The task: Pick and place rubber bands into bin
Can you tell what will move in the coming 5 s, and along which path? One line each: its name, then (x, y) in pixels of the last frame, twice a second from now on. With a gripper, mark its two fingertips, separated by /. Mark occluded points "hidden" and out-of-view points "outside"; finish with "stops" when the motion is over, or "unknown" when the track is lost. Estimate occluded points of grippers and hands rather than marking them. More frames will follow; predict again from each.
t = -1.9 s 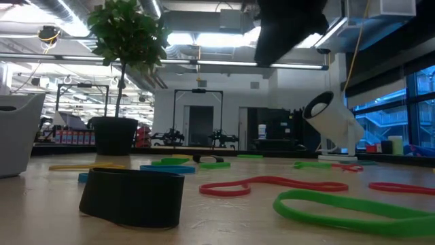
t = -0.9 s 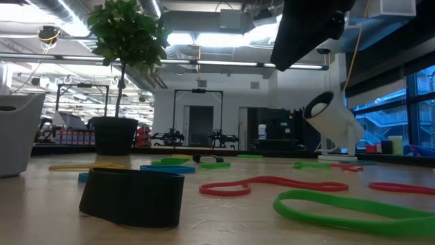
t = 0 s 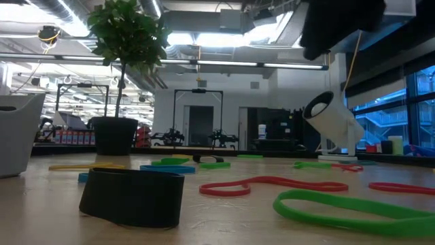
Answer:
yellow rubber band: (87, 167) (87, 167) (87, 167) (87, 167) (90, 164) (107, 129) (126, 39) hidden hidden hidden hidden
robot's left gripper: outside (106, 31)/(106, 31) (127, 101)/(127, 101) (127, 135)/(116, 133) (117, 167)/(107, 168) (128, 119)/(128, 119) outside outside outside (64, 42)/(69, 35) (154, 42)/(154, 42)
robot's right gripper: (307, 58)/(311, 68) outside outside (393, 93)/(393, 93) (369, 100)/(369, 100) (372, 79)/(371, 79) (392, 106)/(391, 107) (388, 102)/(387, 103) (373, 96)/(373, 96) (352, 80)/(351, 81) (359, 94)/(359, 94)

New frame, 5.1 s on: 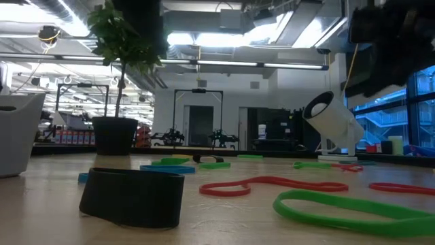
robot's left gripper: (166, 52)/(166, 52) (214, 65)/(214, 65) (223, 59)/(223, 59) (237, 50)/(238, 48) (259, 26)/(270, 6) outside (266, 7)/outside (250, 2)/(250, 2) outside outside outside
robot's right gripper: (365, 100)/(365, 100) (365, 140)/(370, 140) (365, 165)/(379, 163) (366, 162)/(366, 162) (303, 59)/(303, 59) outside outside (274, 13)/(273, 24) (304, 62)/(301, 73) (293, 67)/(292, 79) (291, 63)/(290, 76)

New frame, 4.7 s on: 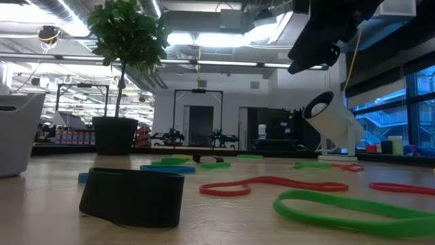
green rubber band: (171, 161) (171, 161) (171, 161) (165, 145) (152, 104) (139, 63) hidden hidden hidden hidden hidden
robot's left gripper: outside outside (157, 62)/(165, 54) (178, 147)/(190, 146) (164, 166)/(170, 167) (131, 61)/(131, 61) outside outside outside (155, 75)/(161, 69) (224, 146)/(223, 148)
robot's right gripper: (290, 63)/(289, 76) (292, 63)/(291, 77) (356, 96)/(350, 102) (400, 105)/(391, 111) (417, 113)/(410, 118) (418, 124)/(410, 128) (409, 122)/(401, 126) (398, 106)/(391, 111) (396, 105)/(388, 111) (352, 86)/(350, 93) (341, 86)/(342, 94)

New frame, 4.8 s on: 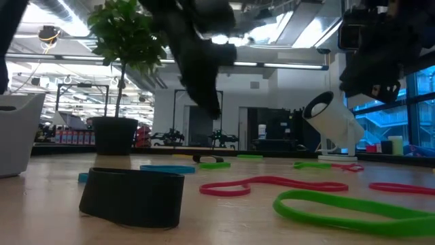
black rubber band: (208, 159) (207, 159) (207, 159) (197, 138) (160, 52) hidden hidden hidden hidden hidden hidden
robot's left gripper: (218, 119)/(219, 116) (221, 156)/(218, 158) (211, 158)/(207, 159) (196, 155)/(196, 155) (121, 38)/(121, 37) outside outside (65, 54)/(84, 46) (198, 81)/(209, 76) (226, 129)/(233, 127) (215, 168)/(218, 169)
robot's right gripper: (342, 86)/(342, 93) (341, 86)/(342, 94) (344, 91)/(344, 98) (347, 92)/(345, 98) (348, 92)/(343, 97) (348, 92)/(343, 97) (348, 92)/(343, 97) (348, 92)/(343, 97) (347, 92)/(343, 97) (331, 91)/(329, 95) (327, 91)/(326, 96)

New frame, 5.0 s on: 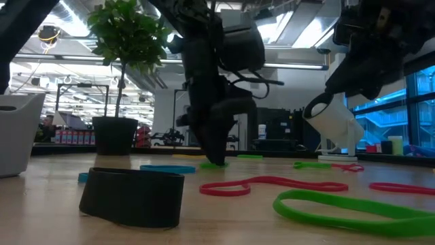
green rubber band: (215, 165) (217, 166) (217, 166) (215, 165) (205, 161) (195, 165) (192, 167) stops
red rubber band: (347, 167) (347, 167) (347, 167) (347, 167) (347, 167) (347, 167) (347, 167) (347, 167) (347, 167) (265, 112) (162, 43)
robot's left gripper: (215, 168)/(218, 169) (172, 72)/(172, 72) (194, 71)/(194, 71) (215, 161)/(221, 160) (196, 141)/(196, 141) (92, 29)/(92, 29) outside (50, 33)/(50, 33) (95, 61)/(95, 61) (98, 59)/(98, 59) (87, 43)/(87, 43)
robot's right gripper: (327, 91)/(326, 96) (333, 92)/(332, 98) (336, 91)/(334, 97) (357, 89)/(354, 97) (359, 89)/(355, 96) (345, 90)/(342, 95) (333, 83)/(333, 84) (358, 146)/(362, 145) (347, 175)/(363, 174) (352, 165)/(353, 165) (239, 48)/(239, 48)

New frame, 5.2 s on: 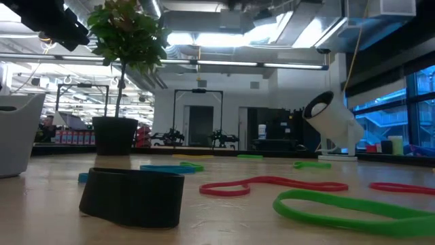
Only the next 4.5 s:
blue rubber band: (114, 178) (114, 178) (114, 178) (114, 178) (112, 178) (108, 179) (105, 179) hidden hidden hidden
robot's right gripper: (133, 8)/(133, 8) outside outside (35, 11)/(47, 22) (92, 75)/(94, 76) (145, 179)/(156, 179) (143, 199)/(145, 198) (125, 161)/(125, 161) (61, 27)/(61, 27) outside

